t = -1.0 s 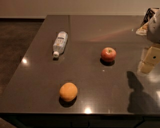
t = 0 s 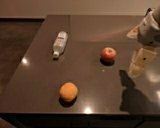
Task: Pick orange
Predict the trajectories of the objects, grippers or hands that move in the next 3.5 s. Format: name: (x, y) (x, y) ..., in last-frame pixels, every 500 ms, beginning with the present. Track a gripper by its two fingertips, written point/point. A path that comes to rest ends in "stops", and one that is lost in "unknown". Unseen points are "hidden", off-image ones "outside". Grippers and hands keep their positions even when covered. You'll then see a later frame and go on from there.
robot gripper: (127, 36)/(132, 76) (111, 43)/(119, 84) (95, 51)/(106, 95) (80, 60)/(94, 106) (69, 68)/(84, 115) (64, 72)/(78, 114) (63, 79)/(72, 108) (63, 83)/(70, 104)

